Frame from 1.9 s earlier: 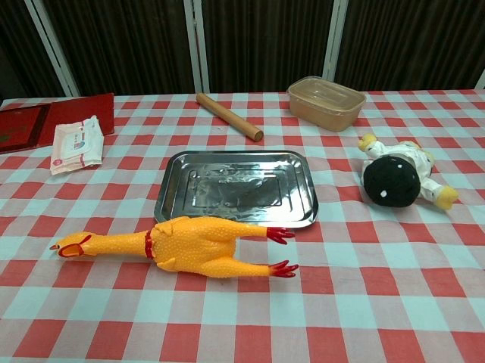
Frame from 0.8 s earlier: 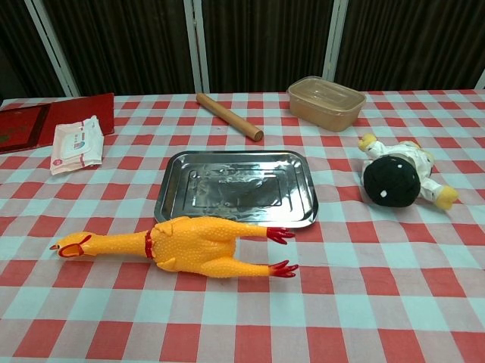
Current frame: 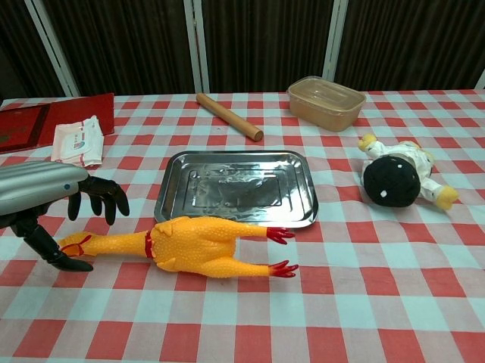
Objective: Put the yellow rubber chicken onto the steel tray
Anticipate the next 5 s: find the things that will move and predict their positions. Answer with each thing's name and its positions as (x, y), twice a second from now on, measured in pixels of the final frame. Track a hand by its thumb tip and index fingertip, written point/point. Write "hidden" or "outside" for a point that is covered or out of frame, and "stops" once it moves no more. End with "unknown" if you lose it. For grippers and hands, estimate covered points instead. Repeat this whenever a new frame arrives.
yellow rubber chicken: (184, 247) (183, 253) (177, 265) (176, 267) (185, 251) (198, 205) (226, 138) (279, 114) (317, 110) (333, 123) (336, 125)
left robot hand: (92, 268)/(127, 214) (118, 278)/(149, 231) (130, 283)/(162, 240) (137, 281)/(166, 244) (150, 266)/(172, 232) (160, 219)/(180, 185) (187, 150)/(206, 113) (233, 119)/(253, 82) (278, 116)/(294, 80) (291, 129)/(306, 90) (294, 130)/(309, 92)
right robot hand: outside outside outside outside outside outside outside (468, 144)/(408, 23) (396, 141)/(358, 36) (369, 138)/(336, 54) (361, 138)/(345, 82)

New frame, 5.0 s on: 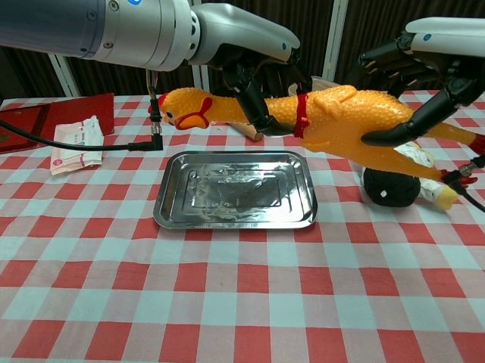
yellow rubber chicken: (336, 125) (334, 122) (333, 117) (337, 116) (339, 118) (340, 116) (337, 113) (338, 114) (336, 115) (337, 123) (315, 133)
left robot hand: (294, 130)/(309, 92) (292, 131)/(309, 91) (292, 125)/(307, 87) (295, 121)/(308, 85) (296, 126)/(308, 89) (296, 124)/(307, 87) (296, 120)/(308, 83) (296, 124)/(307, 87) (294, 124)/(305, 88) (296, 126)/(307, 91) (276, 126)/(288, 95)
right robot hand: (361, 138)/(345, 82) (356, 133)/(342, 79) (360, 141)/(335, 75) (365, 150)/(333, 74) (356, 128)/(337, 76) (356, 122)/(337, 75) (368, 146)/(329, 68) (366, 135)/(340, 74) (360, 127)/(341, 76) (375, 135)/(351, 73) (403, 147)/(357, 48)

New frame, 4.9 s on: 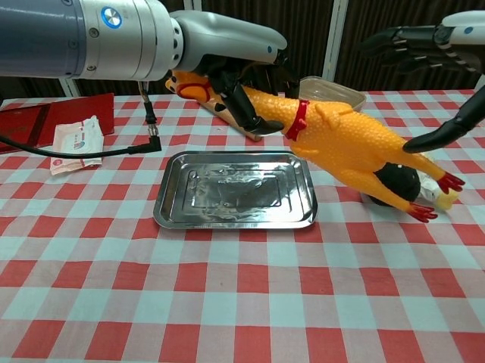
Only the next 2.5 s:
yellow rubber chicken: (323, 134) (285, 130) (251, 132) (233, 153) (226, 177) (230, 183)
left robot hand: (283, 126)/(296, 94) (248, 127)/(258, 99) (218, 133)/(224, 109) (204, 156)/(212, 128) (193, 182)/(211, 124) (113, 120)/(127, 52)

